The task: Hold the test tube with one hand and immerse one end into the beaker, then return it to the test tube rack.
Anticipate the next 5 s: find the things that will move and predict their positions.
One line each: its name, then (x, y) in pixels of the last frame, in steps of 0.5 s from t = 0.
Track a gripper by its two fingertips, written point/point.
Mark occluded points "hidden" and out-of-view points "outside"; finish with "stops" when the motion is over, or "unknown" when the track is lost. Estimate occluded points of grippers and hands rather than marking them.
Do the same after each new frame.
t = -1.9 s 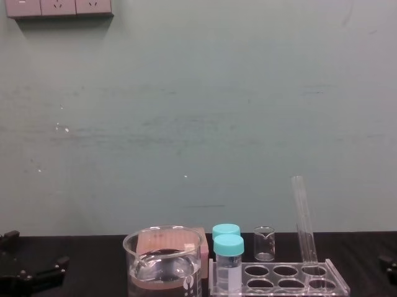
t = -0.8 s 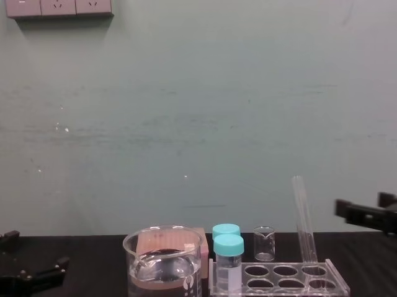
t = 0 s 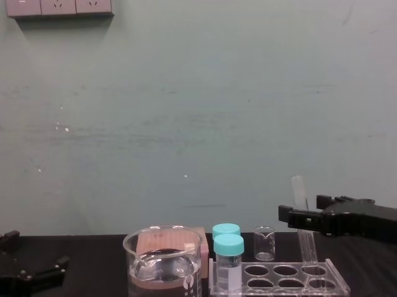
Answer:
glass test tube: (306, 241) (306, 241) (306, 241) (309, 240) (310, 239) (312, 233) (316, 218) (319, 171) (322, 132) (324, 115) (321, 120)
right gripper: (283, 213)/(321, 202) (281, 219)/(318, 207) (288, 215)/(311, 207) (294, 213)/(308, 208) (295, 211)/(307, 206) (298, 203)/(310, 199) (303, 185)/(315, 180) (307, 137)/(320, 133) (312, 99)/(325, 95) (314, 83)/(328, 79) (312, 88)/(325, 83)

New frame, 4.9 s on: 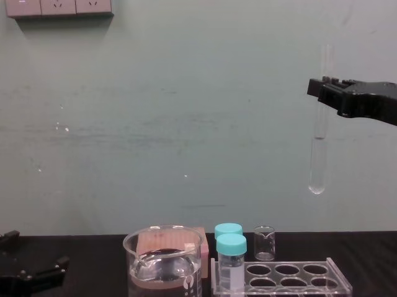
glass test tube: (321, 119) (321, 122) (293, 113) (223, 105) (170, 133) (160, 171) (159, 196) (165, 215) (166, 220) stops
right gripper: (312, 87)/(326, 83) (311, 90)/(324, 85) (285, 81)/(299, 77) (215, 69)/(229, 66) (160, 96)/(173, 93) (148, 135)/(161, 131) (146, 162)/(159, 157) (152, 181)/(163, 175) (153, 186)/(164, 179) stops

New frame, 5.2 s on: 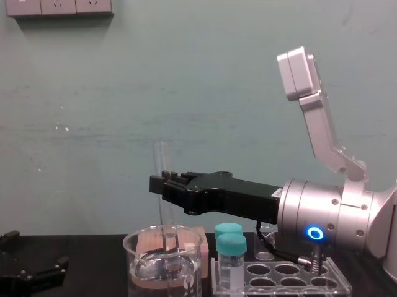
glass test tube: (168, 218) (167, 218) (167, 218) (168, 218) (169, 217) (169, 217) (169, 217) (168, 217) (168, 216) (174, 148) (208, 75)
right gripper: (154, 184)/(166, 178) (153, 184)/(164, 178) (154, 183)/(165, 178) (154, 183)/(166, 178) (155, 183)/(167, 177) (155, 183)/(167, 177) (155, 181)/(167, 176) (154, 181)/(166, 176) (154, 181)/(166, 175) (163, 114)/(175, 109) (200, 40)/(213, 37)

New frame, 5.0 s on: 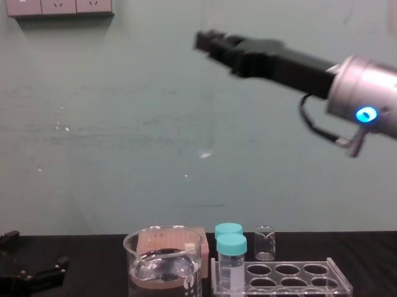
glass test tube: (208, 75) (284, 128) (316, 161) (319, 180) (319, 195) (315, 205) (313, 217) (312, 227) (313, 236) (312, 240) (311, 241)
right gripper: (200, 40)/(213, 37) (274, 92)/(288, 88) (305, 125)/(319, 120) (308, 145)/(322, 141) (308, 161)/(322, 157) (303, 172)/(317, 168) (301, 184)/(314, 179) (299, 197)/(312, 192) (299, 208)/(312, 203) (298, 215)/(313, 209) (295, 218)/(315, 211)

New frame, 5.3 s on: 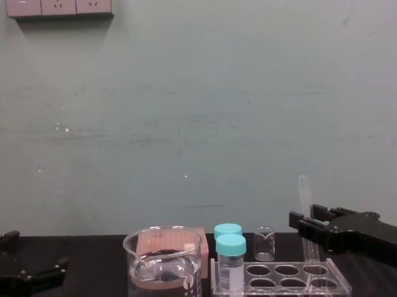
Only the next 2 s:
right gripper: (293, 220)/(316, 212) (295, 190)/(327, 181) (305, 153)/(346, 144) (364, 192)/(389, 183) (372, 236)/(396, 225)

